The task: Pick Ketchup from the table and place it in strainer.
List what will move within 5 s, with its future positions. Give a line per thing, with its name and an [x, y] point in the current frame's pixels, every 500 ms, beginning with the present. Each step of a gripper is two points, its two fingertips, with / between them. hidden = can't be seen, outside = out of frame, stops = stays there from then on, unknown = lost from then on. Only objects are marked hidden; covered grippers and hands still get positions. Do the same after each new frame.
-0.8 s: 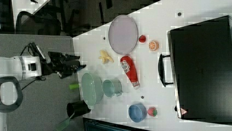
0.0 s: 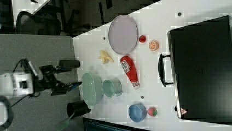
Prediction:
red ketchup bottle: [129, 71] [129, 71] [130, 71] [130, 71] [130, 71] [130, 70] [130, 71] [124, 74] [99, 72] [88, 80] [76, 89]
black two-finger gripper: [72, 69]/[82, 83] [97, 71]/[105, 76] [114, 72]/[121, 71] [120, 71]/[127, 71] [126, 71]/[134, 70] [130, 70]/[138, 70] [130, 71]/[136, 71] [124, 74]/[130, 74] [99, 72]/[104, 72] [88, 81]/[93, 81] [77, 89]/[81, 90]

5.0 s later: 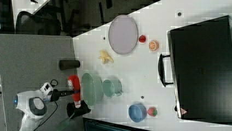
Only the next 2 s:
red ketchup bottle: [75, 90] [85, 89] [92, 89] stops
black two-finger gripper: [76, 90]/[80, 91] [85, 90]/[87, 91] [87, 88]/[91, 91] [75, 79]/[83, 86] [68, 71]/[76, 80]

